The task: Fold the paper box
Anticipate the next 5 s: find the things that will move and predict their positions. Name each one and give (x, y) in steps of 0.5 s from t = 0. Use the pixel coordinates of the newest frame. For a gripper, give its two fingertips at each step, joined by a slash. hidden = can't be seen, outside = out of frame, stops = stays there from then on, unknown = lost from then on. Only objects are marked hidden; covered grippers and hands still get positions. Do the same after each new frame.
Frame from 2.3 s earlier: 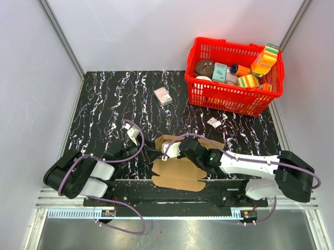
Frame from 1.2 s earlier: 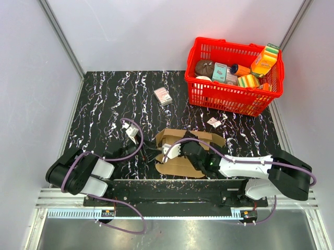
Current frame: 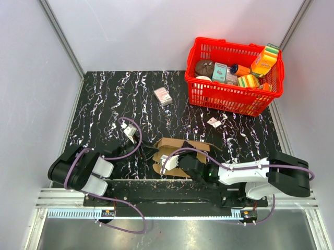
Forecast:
left gripper: (159, 149)/(157, 152) (158, 148)/(157, 152) (158, 145)/(157, 150) (152, 138)/(156, 145) (151, 140)/(156, 145) (152, 141)/(156, 146) (154, 143)/(154, 146) (153, 142)/(153, 146) (150, 137)/(150, 140) (154, 136)/(153, 139) (159, 141)/(157, 145)

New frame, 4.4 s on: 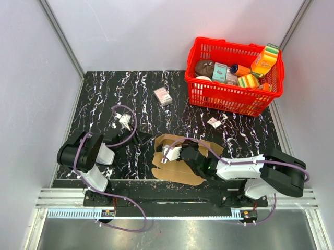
left gripper: (152, 135)/(151, 137) (157, 140)/(156, 143) (162, 144)/(160, 148) (162, 147)/(161, 151) (162, 146)/(161, 151) (162, 145)/(160, 151) (164, 146)/(160, 153) (168, 148)/(162, 155) stops
right gripper: (188, 140)/(181, 145) (188, 139)/(181, 144) (188, 139)/(181, 144) (187, 139)/(181, 144) (187, 138)/(181, 144) (186, 138)/(181, 146) (185, 139)/(180, 148) (184, 141)/(179, 149) (184, 142)/(178, 151) (184, 146)/(177, 151) (184, 147)/(177, 152)

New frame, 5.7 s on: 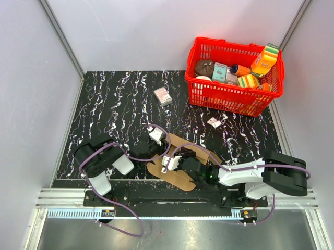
brown cardboard box: (182, 162) (180, 162) (180, 163) (180, 163) (176, 152) (171, 151) (168, 153) stops
left gripper: (170, 145)/(164, 153) (171, 145)/(165, 153) (172, 145)/(166, 153) (171, 145)/(166, 153) (161, 146)/(155, 156) (156, 147)/(151, 157) (152, 148)/(151, 158) stops
right gripper: (184, 147)/(177, 152) (183, 148)/(177, 152) (183, 147)/(177, 153) (182, 144)/(179, 152) (183, 138)/(185, 152) (193, 135)/(194, 149) (202, 137)/(201, 147) (202, 134)/(200, 146) (199, 133)/(197, 145) (198, 133)/(196, 144) (197, 133)/(190, 144)

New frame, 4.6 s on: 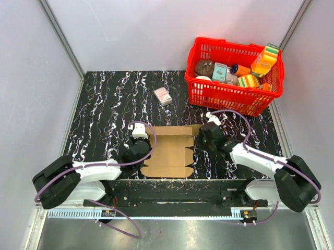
right gripper: (198, 133)/(196, 144) (196, 133)/(188, 144) (194, 134)/(185, 145) (196, 134)/(191, 145) (200, 133)/(201, 144) (199, 133)/(200, 142) (195, 133)/(197, 142) (188, 133)/(194, 141) (186, 134)/(192, 142) stops

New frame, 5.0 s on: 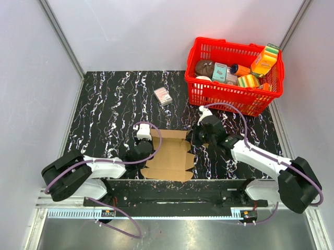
left gripper: (154, 148)/(152, 158) (154, 149)/(153, 158) (155, 149)/(154, 158) (153, 141)/(153, 153) (153, 135)/(152, 149) (154, 132)/(152, 147) (157, 134)/(155, 149) (160, 136)/(157, 150) (161, 136)/(158, 151) (160, 136)/(157, 151) (167, 143)/(158, 159)
right gripper: (186, 137)/(192, 144) (188, 137)/(194, 144) (194, 136)/(199, 144) (197, 135)/(202, 144) (197, 135)/(202, 144) (197, 135)/(202, 144) (197, 136)/(202, 146) (197, 138)/(202, 147) (200, 138)/(203, 150) (204, 138)/(204, 152) (203, 140)/(205, 152)

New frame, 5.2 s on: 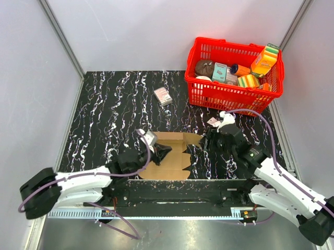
brown cardboard box: (167, 155) (167, 155) (167, 155) (167, 155) (167, 155) (167, 154) (165, 150) (164, 148) (165, 147) (166, 148) (168, 152)
left gripper: (172, 148)/(159, 165) (183, 165)/(178, 167) (184, 164)/(179, 167) (184, 164)/(180, 167) (184, 165)/(180, 167) (185, 165)/(181, 168) (183, 164)/(179, 169) (184, 159)/(179, 164) (181, 159)/(176, 168) (181, 159)/(175, 170) (186, 159)/(179, 168)
right gripper: (201, 141)/(206, 151) (206, 127)/(206, 137) (203, 125)/(205, 136) (200, 126)/(204, 136) (199, 132)/(204, 137) (199, 135)/(205, 138) (199, 137)/(205, 139) (198, 137)/(205, 139) (198, 137)/(205, 139) (197, 137)/(204, 139) (193, 140)/(199, 141)

